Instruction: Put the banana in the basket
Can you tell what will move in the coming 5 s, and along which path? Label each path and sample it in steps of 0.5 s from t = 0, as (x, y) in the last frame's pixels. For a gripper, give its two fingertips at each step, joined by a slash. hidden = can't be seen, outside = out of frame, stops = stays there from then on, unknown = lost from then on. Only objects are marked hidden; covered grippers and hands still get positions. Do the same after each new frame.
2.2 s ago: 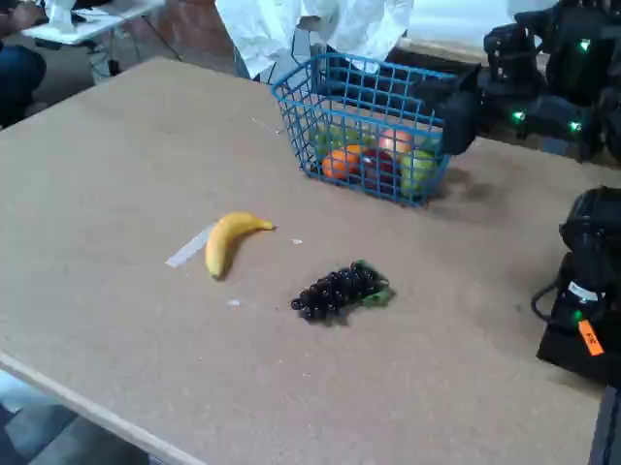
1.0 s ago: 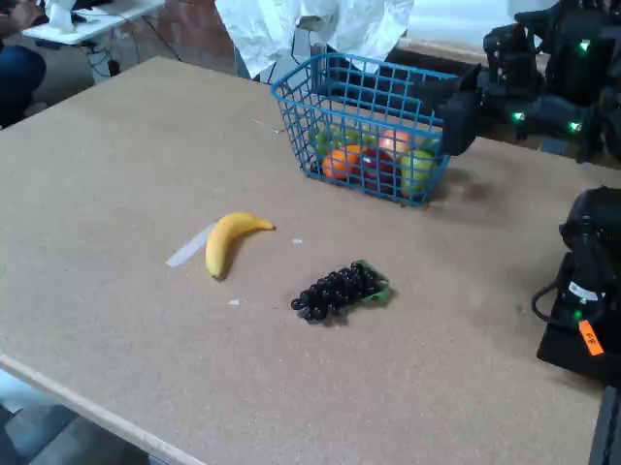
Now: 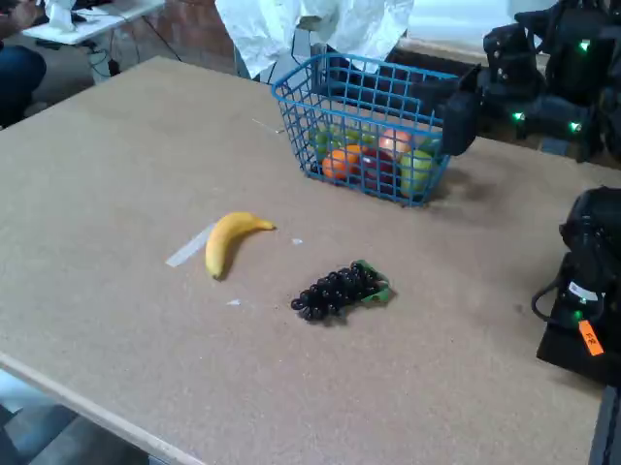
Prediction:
gripper: (411, 88)/(411, 88) (412, 87)/(412, 87) (414, 65)/(414, 65) outside outside (225, 34)/(225, 34) (203, 69)/(224, 67) (216, 95)/(253, 102) (199, 175)/(238, 179) (204, 169)/(244, 179) (228, 138)/(268, 147)

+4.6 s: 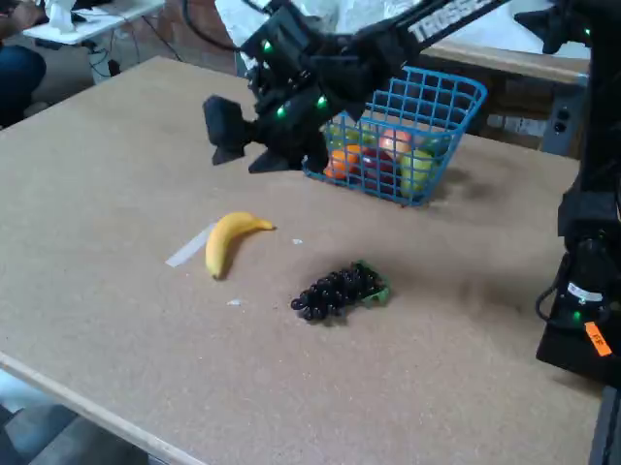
yellow banana: (229, 237) (229, 237) (229, 237) (229, 237) (229, 237) (229, 237) (222, 238) (223, 234) (229, 236) (235, 237) (237, 227)
gripper: (210, 163)/(250, 172) (233, 139)/(274, 148) (244, 172)/(287, 178) (213, 209)/(254, 218) (210, 215)/(252, 220) (217, 210)/(259, 216) (210, 233)/(249, 241) (200, 215)/(239, 225) (208, 218)/(245, 227) (214, 229)/(246, 235) (215, 239)/(235, 242)

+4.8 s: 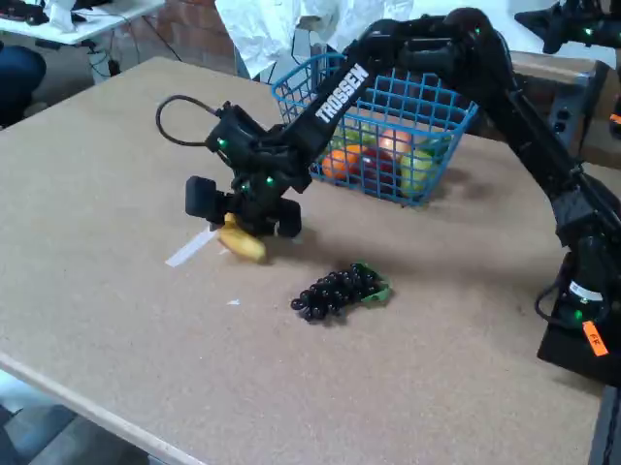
yellow banana: (239, 238) (234, 210) (246, 166) (322, 58) (387, 48) (425, 76) (424, 104) (415, 99) (394, 99) (374, 106) (357, 145)
gripper: (214, 241)/(242, 245) (213, 231)/(233, 234) (208, 150)/(230, 152) (279, 25)/(303, 22) (388, 5)/outside (395, 62)/(419, 60) (406, 90)/(428, 89) (400, 56)/(421, 58) (368, 77)/(389, 76) (356, 85)/(376, 85) (345, 79)/(375, 82)

